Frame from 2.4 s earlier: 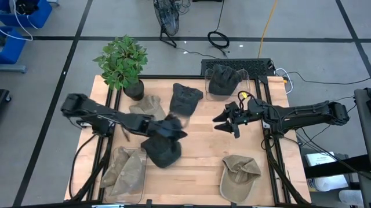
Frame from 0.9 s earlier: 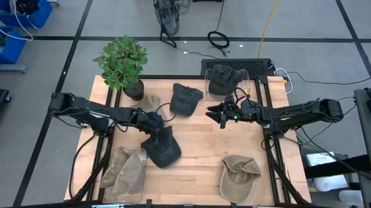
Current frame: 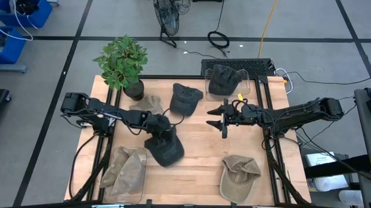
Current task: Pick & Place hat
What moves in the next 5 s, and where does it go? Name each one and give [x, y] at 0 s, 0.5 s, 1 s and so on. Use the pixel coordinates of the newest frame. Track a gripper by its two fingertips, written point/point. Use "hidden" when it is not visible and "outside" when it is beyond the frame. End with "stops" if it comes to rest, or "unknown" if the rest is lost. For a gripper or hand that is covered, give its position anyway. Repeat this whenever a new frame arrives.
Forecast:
black baseball cap: [165, 147] [182, 133] [190, 126] [190, 131] [189, 134] [192, 127] [202, 121] [216, 104] [221, 80] [220, 74] [221, 79]
robot's left gripper: [168, 134]/[168, 135] [181, 126]/[181, 126] [186, 119]/[186, 120] [188, 126]/[188, 126] [192, 123]/[192, 123] [192, 118]/[192, 120] [186, 101]/[188, 113] [170, 102]/[171, 108] [169, 98]/[169, 98] [169, 94]/[169, 94] [169, 89]/[169, 89]
robot's right gripper: [206, 121]/[206, 113] [213, 118]/[213, 111] [206, 115]/[207, 103] [193, 125]/[191, 113] [190, 131]/[188, 121] [189, 126]/[189, 125] [198, 125]/[198, 124] [224, 112]/[225, 112] [228, 76]/[228, 76] [224, 79]/[224, 79] [222, 89]/[222, 88]

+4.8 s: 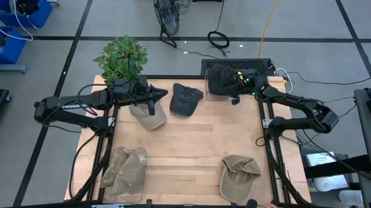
robot's left gripper: [169, 91]/[169, 91] [169, 89]/[169, 89] [169, 89]/[169, 89] [169, 89]/[169, 90] [169, 89]/[169, 91] [167, 98]/[168, 107] [140, 105]/[148, 112] [129, 110]/[138, 114] [127, 121]/[136, 124] [126, 115]/[136, 118] [131, 111]/[141, 114]
robot's right gripper: [222, 85]/[222, 85] [224, 84]/[225, 82] [226, 84]/[230, 76] [235, 74]/[245, 64] [231, 71]/[235, 66] [213, 98]/[213, 97] [202, 112]/[202, 112] stops

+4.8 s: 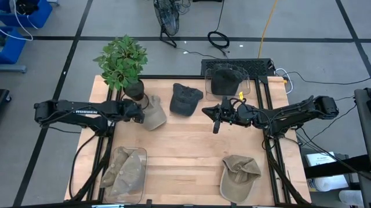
beige baseball cap: [150, 113] [158, 113] [165, 113] [169, 115] [168, 112] [166, 126] [169, 153] [154, 153] [140, 152] [135, 156] [132, 161]
robot's left gripper: [128, 114]/[138, 116] [138, 112]/[147, 115] [150, 112]/[152, 114] [158, 116]/[158, 116] [157, 112]/[157, 112] [159, 124]/[160, 125] [157, 148]/[158, 149] [148, 160]/[148, 160] [133, 150]/[133, 150] [116, 153]/[116, 153] [122, 162]/[122, 163]
robot's right gripper: [201, 109]/[201, 109] [201, 110]/[201, 109] [201, 110]/[201, 109] [202, 110]/[202, 110] [202, 114]/[202, 114] [207, 132]/[207, 132] [218, 138]/[218, 138] [218, 138]/[218, 138] [210, 142]/[210, 142] [202, 145]/[202, 145] [201, 145]/[201, 145]

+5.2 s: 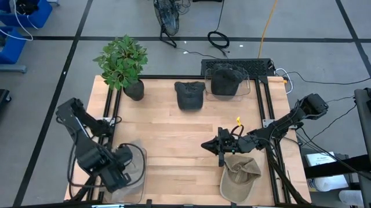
beige baseball cap: [131, 163] [130, 169] [128, 174] [128, 176] stops
robot's left gripper: [121, 167]/[121, 167] [126, 178]/[128, 179] [118, 186]/[119, 187] [118, 187]/[120, 190] [113, 183]/[121, 192] [120, 158]/[125, 167] [156, 142]/[156, 142] [194, 133]/[194, 133] [184, 130]/[184, 130] [168, 126]/[168, 126] [163, 130]/[163, 130]
robot's right gripper: [201, 146]/[201, 146] [201, 146]/[201, 146] [201, 146]/[201, 146] [201, 146]/[201, 146] [201, 146]/[201, 146] [201, 143]/[201, 143] [200, 141]/[200, 141] [199, 137]/[199, 137] [208, 133]/[208, 133] [202, 132]/[202, 132] [216, 164]/[216, 164]

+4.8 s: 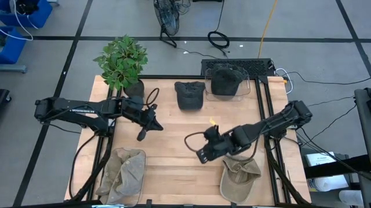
khaki baseball cap: [239, 178] [239, 178] [239, 178] [236, 176] [223, 162] [210, 149] [209, 127] [214, 116] [213, 118] [213, 118] [210, 115]
robot's left gripper: [164, 130]/[164, 130] [163, 130]/[163, 131] [163, 131]/[163, 131] [163, 131]/[163, 131] [163, 131]/[163, 131] [168, 123]/[168, 123] [174, 116]/[174, 116] [181, 113]/[181, 114] [190, 109]/[190, 112] [192, 103]/[192, 116] [193, 103]/[191, 119]
robot's right gripper: [206, 150]/[206, 150] [230, 167]/[230, 167] [229, 166]/[235, 166] [223, 172]/[235, 172] [226, 171]/[229, 171] [205, 147]/[205, 147] [206, 130]/[206, 130] [219, 120]/[219, 120] [220, 124]/[220, 124] stops

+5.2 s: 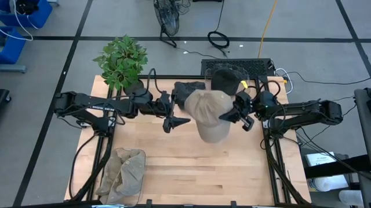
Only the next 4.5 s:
khaki baseball cap: [209, 114] [205, 110] [208, 114] [205, 117] [193, 120] [178, 118] [176, 128] [183, 148] [170, 170] [151, 168]
robot's left gripper: [194, 105]/[191, 121] [193, 103]/[191, 118] [206, 108]/[205, 120] [205, 115]/[205, 116] [194, 119]/[194, 119] [174, 114]/[174, 114] [172, 127]/[172, 127] [180, 152]/[180, 152] [168, 175]/[168, 175] [158, 165]/[158, 165]
robot's right gripper: [218, 116]/[218, 116] [211, 109]/[211, 109] [210, 114]/[210, 114] [207, 118]/[207, 118] [207, 119]/[204, 115] [204, 119]/[205, 117] [209, 129]/[209, 129] [209, 132]/[209, 132] [207, 131]/[207, 130] [205, 128]/[205, 128]

